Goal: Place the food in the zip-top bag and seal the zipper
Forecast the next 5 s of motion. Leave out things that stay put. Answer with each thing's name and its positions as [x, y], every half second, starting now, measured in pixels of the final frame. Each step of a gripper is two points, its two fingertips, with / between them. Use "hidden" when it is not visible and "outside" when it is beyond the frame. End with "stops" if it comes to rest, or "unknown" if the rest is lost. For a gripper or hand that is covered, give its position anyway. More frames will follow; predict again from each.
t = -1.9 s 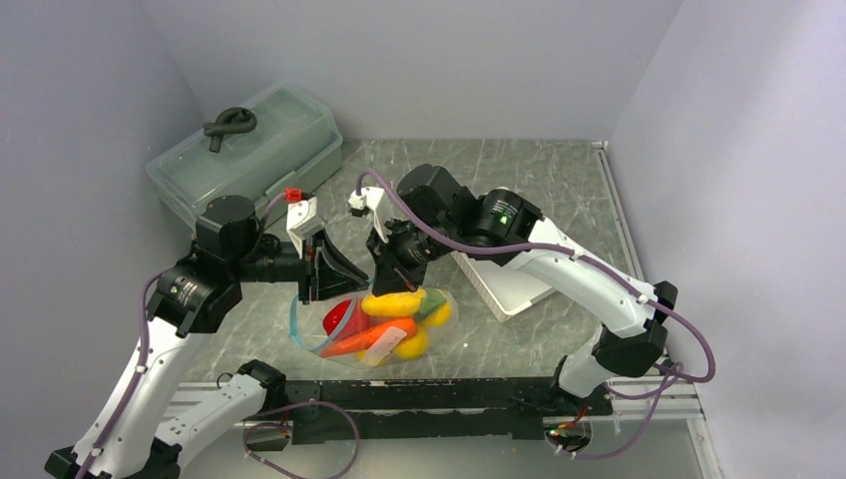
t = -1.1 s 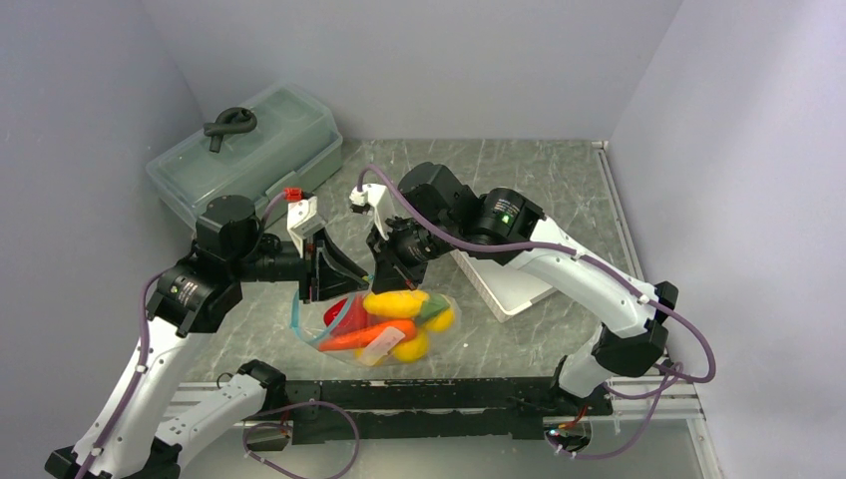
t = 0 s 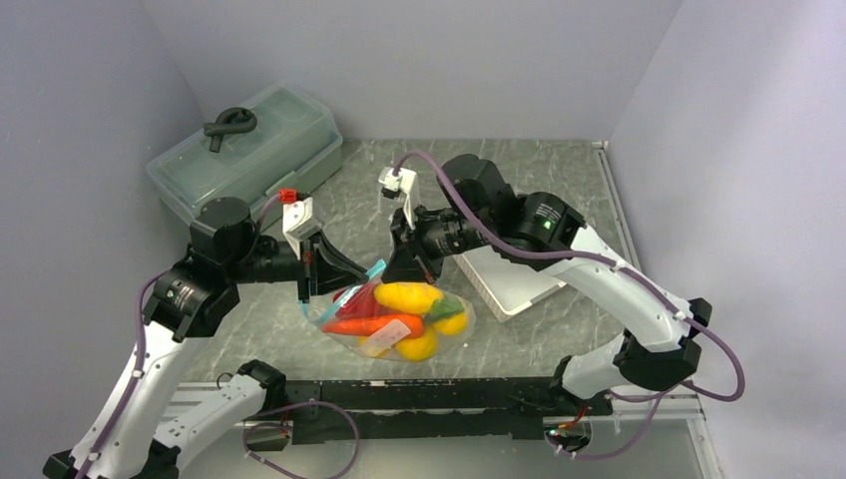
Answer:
clear zip-top bag of toy food with blue zipper: [390, 315] [398, 303] [411, 289] [420, 274] [421, 264] [420, 262] [420, 276] [419, 294] [397, 302] [394, 291] [389, 296]
robot's left gripper: [367, 275]/[367, 275] [362, 273]/[362, 273] [358, 274]/[358, 274] [350, 279]/[350, 279] [338, 288]/[338, 288] [332, 286]/[333, 289] [325, 259]/[342, 285] [332, 236]/[355, 271] [357, 243]/[371, 281] [366, 256]/[375, 291] [371, 267]/[375, 283]
robot's right gripper: [383, 277]/[383, 276] [397, 262]/[397, 262] [424, 239]/[424, 239] [448, 217]/[448, 217] [460, 204]/[460, 204] [460, 204]/[460, 204] [450, 209]/[450, 209] [421, 241]/[421, 241] [404, 255]/[404, 254] [393, 257]/[393, 257] [389, 253]/[389, 253]

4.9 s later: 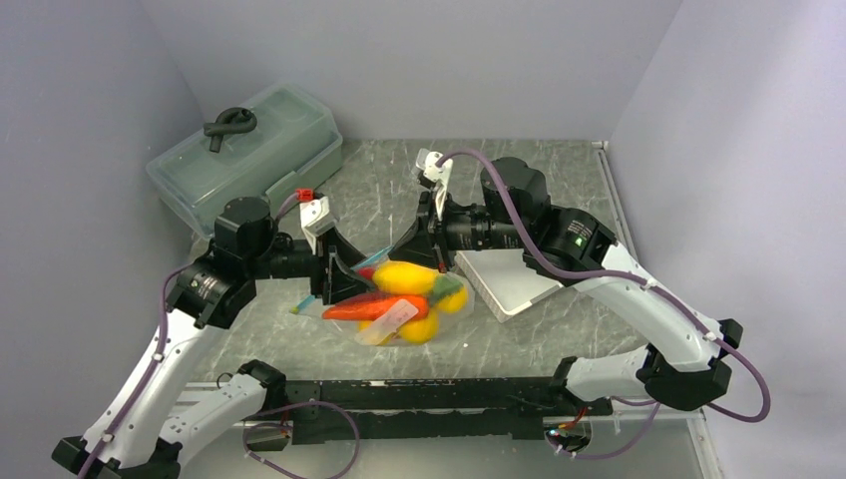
clear zip-top bag of toy food with blue zipper: [390, 299] [383, 283] [372, 270] [351, 242] [334, 226] [352, 241] [374, 263] [375, 286] [386, 298] [394, 303] [395, 304]
robot's left gripper: [371, 263]/[376, 286] [372, 270]/[372, 270] [367, 256]/[367, 256] [348, 225]/[348, 225] [326, 196]/[326, 196] [355, 218]/[355, 218] [381, 251]/[381, 251] [385, 282]/[391, 287] [396, 282]/[405, 289] [374, 257]/[398, 273] [328, 236]/[369, 257]
robot's right gripper: [389, 253]/[389, 253] [388, 253]/[388, 253] [410, 240]/[420, 224] [443, 235]/[462, 217] [457, 245]/[478, 227] [469, 250]/[491, 230] [472, 253]/[494, 233] [475, 251]/[500, 232] [474, 251]/[500, 233] [468, 251]/[498, 231] [457, 240]/[491, 223]

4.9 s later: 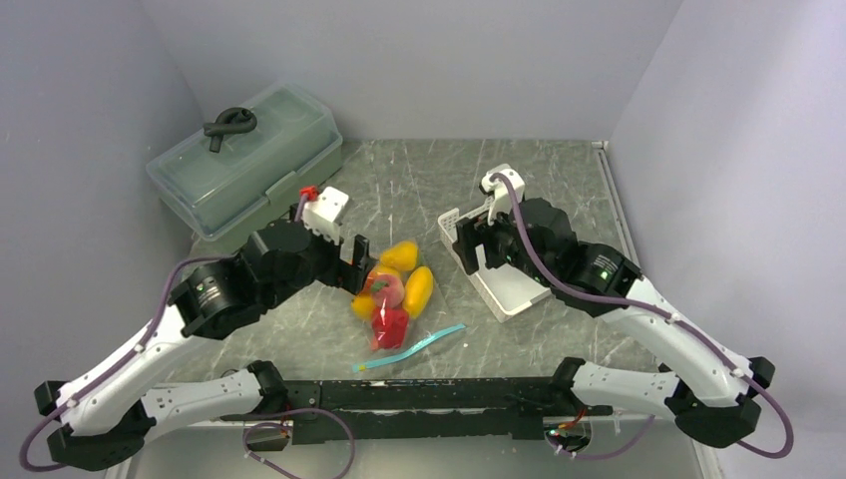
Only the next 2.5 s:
robot's left gripper: [334, 238]/[374, 259] [301, 219]/[345, 233] [280, 226]/[320, 225] [291, 236]/[328, 237] [296, 251]/[331, 252] [300, 249]/[334, 251]
robot's right gripper: [455, 243]/[489, 225] [479, 220]/[513, 213] [509, 213]/[545, 213] [519, 223]/[557, 219] [519, 237]/[558, 228] [517, 237]/[556, 227]

